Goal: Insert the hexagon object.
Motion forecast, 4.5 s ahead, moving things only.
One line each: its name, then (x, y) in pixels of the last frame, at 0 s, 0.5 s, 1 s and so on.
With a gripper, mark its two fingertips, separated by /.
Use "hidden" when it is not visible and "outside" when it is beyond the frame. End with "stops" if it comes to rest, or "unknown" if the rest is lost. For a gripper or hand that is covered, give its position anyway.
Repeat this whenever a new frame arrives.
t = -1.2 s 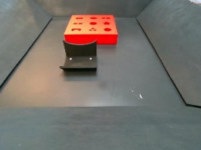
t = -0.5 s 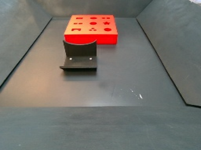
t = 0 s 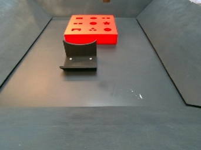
brown hexagonal peg: (106, 1) (103, 6) (101, 8) (102, 9) (106, 10) (107, 15) (108, 18) (108, 19) (109, 21) (109, 23)
robot gripper: outside outside outside (97, 2)/(107, 3) (102, 6)/(111, 7) (103, 11)/(112, 12) (104, 14)/(113, 15) (104, 16)/(113, 16) (105, 18)/(114, 19) (105, 20)/(114, 21)

